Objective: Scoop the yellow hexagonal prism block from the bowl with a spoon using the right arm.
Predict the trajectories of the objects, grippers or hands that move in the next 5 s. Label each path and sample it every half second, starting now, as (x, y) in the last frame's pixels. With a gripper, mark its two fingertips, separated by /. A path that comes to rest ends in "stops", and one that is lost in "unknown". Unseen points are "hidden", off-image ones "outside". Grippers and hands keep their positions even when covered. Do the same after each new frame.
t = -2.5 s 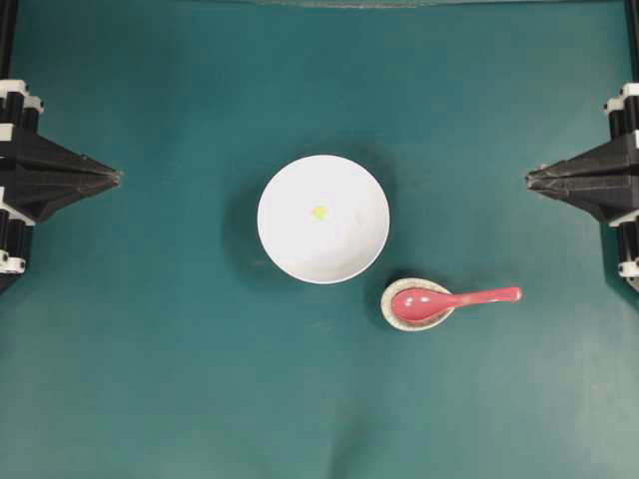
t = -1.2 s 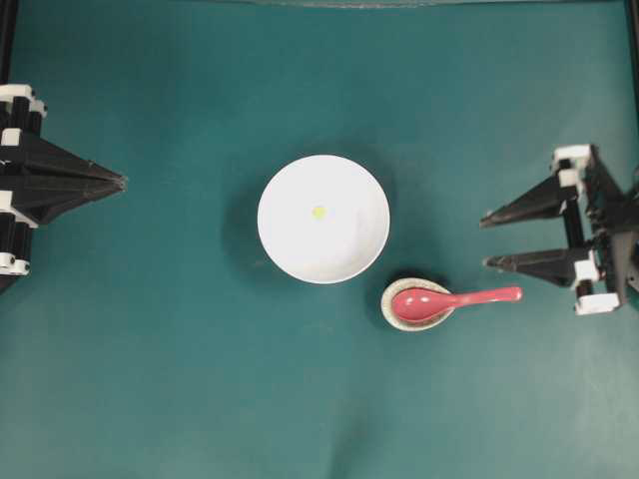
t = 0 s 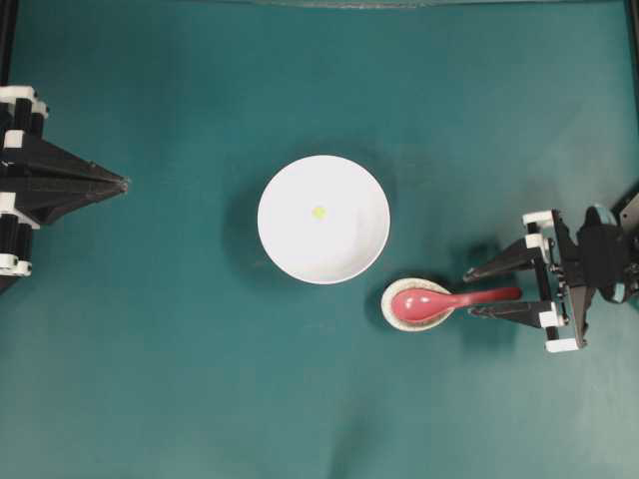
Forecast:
red spoon: (451, 301) (451, 301) (451, 301) (451, 301) (451, 301) (448, 294) (430, 262) (409, 242) (387, 223) (368, 208) (352, 204)
yellow hexagonal block: (319, 213) (319, 213) (319, 213) (319, 213) (319, 213) (319, 213) (319, 213) (319, 213) (319, 213) (315, 210) (300, 204)
robot's right gripper: (479, 322)/(471, 266) (472, 328)/(464, 273) (469, 324)/(462, 270) (468, 324)/(461, 271) (468, 319)/(463, 285) (470, 315)/(465, 279) (444, 276)/(442, 238) (393, 225)/(394, 188) (377, 226)/(377, 191) (377, 227)/(378, 193) (361, 224)/(362, 191)

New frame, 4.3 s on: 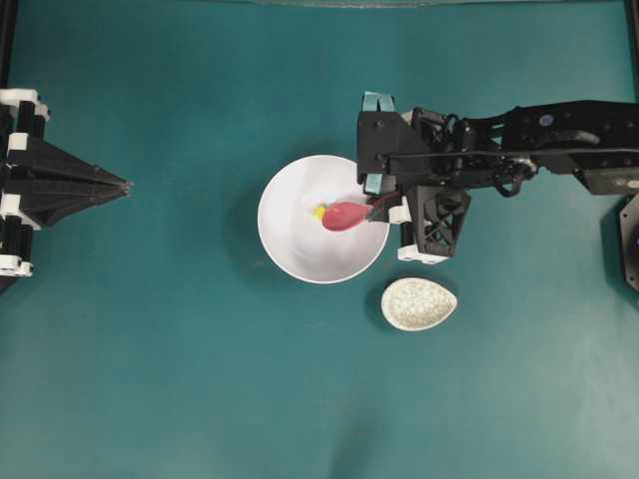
red spoon: (373, 210) (357, 205) (341, 201) (337, 199) (344, 199) (360, 198) (372, 197) stops
yellow hexagonal block: (319, 213) (305, 206) (290, 200) (288, 197) (297, 197) (315, 195) (327, 194) stops
robot's right gripper: (377, 226)/(378, 191) (369, 227)/(370, 193) (347, 218)/(349, 185) (333, 209)/(336, 174) (347, 218)/(349, 182) (385, 220)/(385, 177) stops

